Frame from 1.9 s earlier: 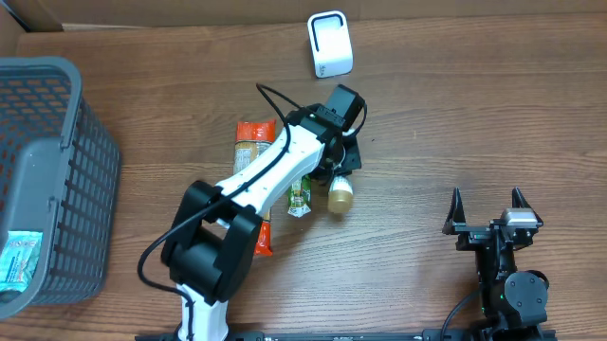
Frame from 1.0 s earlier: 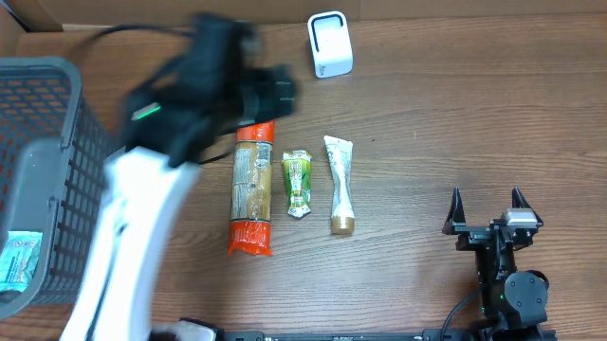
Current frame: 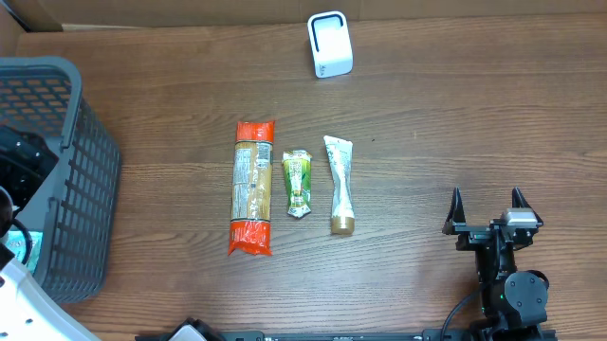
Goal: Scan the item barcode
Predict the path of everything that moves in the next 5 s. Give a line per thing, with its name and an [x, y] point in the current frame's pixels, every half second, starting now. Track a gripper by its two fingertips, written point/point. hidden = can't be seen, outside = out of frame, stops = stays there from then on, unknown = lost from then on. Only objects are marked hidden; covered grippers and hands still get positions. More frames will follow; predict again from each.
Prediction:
teal packet: [19, 260] [19, 260] [19, 260] hidden hidden hidden hidden [55, 225] [54, 220] [34, 188] [23, 148]
left gripper: [49, 161]/[8, 134] [19, 169]/[0, 153] outside [40, 239]/[11, 233] [41, 239]/[14, 234] [43, 240]/[18, 236] [46, 236]/[26, 232] [51, 224]/[39, 219] [53, 216]/[43, 210] [35, 185]/[26, 178] [32, 147]/[23, 140]

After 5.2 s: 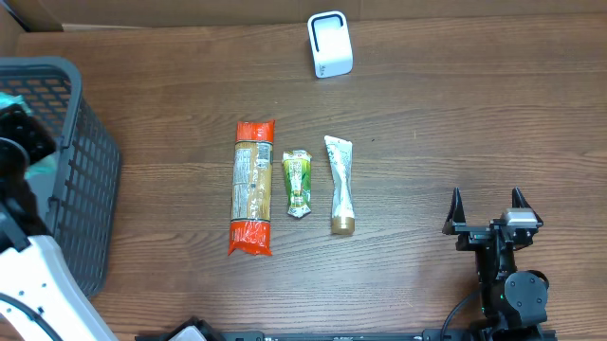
teal packet: [25, 134] [157, 147] [286, 144] [353, 165] [381, 178] [387, 180] stops
left gripper: [38, 134]/[28, 127] [165, 150]/[162, 140] [294, 146]/[292, 135] [359, 165]/[352, 158] [382, 168]/[365, 158] [266, 178]/[258, 145] [182, 206]/[151, 177] [194, 226]/[144, 212] [197, 221]/[142, 216] [188, 201]/[132, 204] [192, 189]/[137, 198]

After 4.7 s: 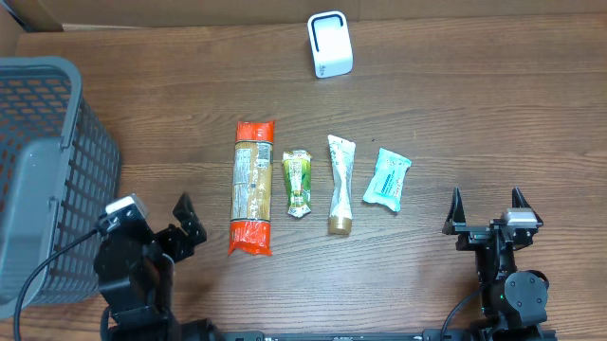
left gripper: [186, 192]/[131, 197] [197, 187]/[141, 199] [199, 197]/[145, 211] [196, 207]/[144, 221] [194, 206]/[141, 222] [194, 200]/[141, 219] [195, 194]/[140, 217] stops
right gripper: [456, 188]/[516, 188] [456, 188]/[516, 188] [456, 188]/[516, 188] [456, 188]/[516, 188] [456, 188]/[516, 188] [456, 188]/[516, 188] [456, 188]/[516, 188] [456, 188]/[516, 188] [453, 190]/[512, 188] [434, 200]/[490, 190] [420, 199]/[472, 179]

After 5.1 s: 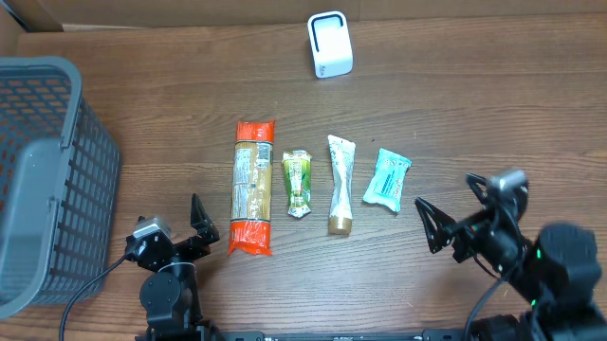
teal packet: [387, 180] [387, 180] [387, 180] [387, 180] [386, 181] [394, 194] [453, 183] [433, 183] [386, 196] stops
right gripper: [417, 199]/[469, 176] [385, 193]/[422, 174] [388, 159]/[398, 157] [389, 167]/[397, 165] [390, 174]/[396, 172] [400, 188]/[404, 184] [443, 186]/[447, 182] [422, 189]/[425, 185] [380, 204]/[384, 201] [375, 194]/[381, 191] [373, 192]/[383, 190]

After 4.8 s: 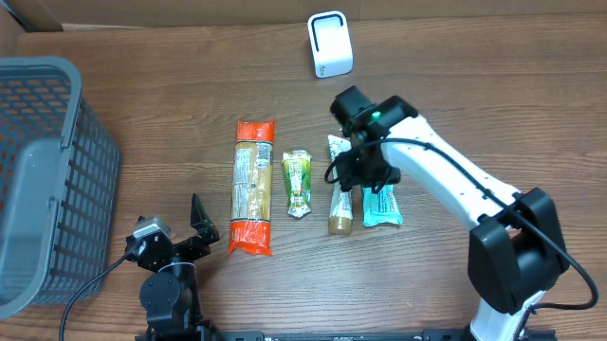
teal packet: [381, 197] [381, 197] [381, 197] [384, 196] [388, 197] [384, 161] [373, 183] [373, 190] stops
right gripper: [374, 191]/[379, 189] [372, 192]/[387, 191] [371, 193]/[396, 194] [377, 206]/[387, 203] [380, 208]/[386, 204] [378, 159]/[382, 156] [371, 177]/[374, 174] [401, 177]/[405, 173] [419, 160]/[422, 157] stops

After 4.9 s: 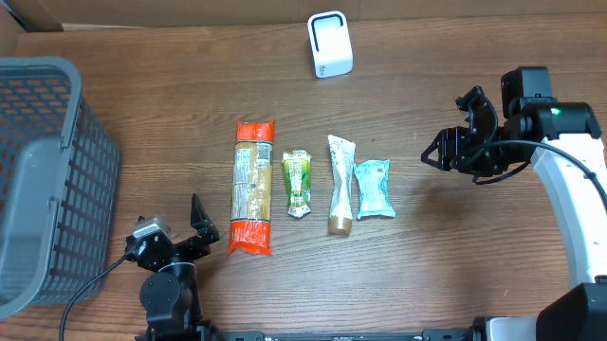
teal packet: [374, 189] [374, 189] [374, 189] [374, 189] [374, 189] [374, 189] [374, 189] [373, 188] [372, 187] [379, 185] [386, 182]
right gripper: [422, 159]/[424, 156] [422, 162]/[423, 159] [421, 165]/[423, 162] [414, 165]/[416, 162] [406, 166]/[409, 162] [400, 161]/[403, 157] [391, 180]/[395, 172] [383, 188]/[388, 178] [375, 192]/[382, 181] [384, 189]/[390, 181] [394, 173]/[399, 165]

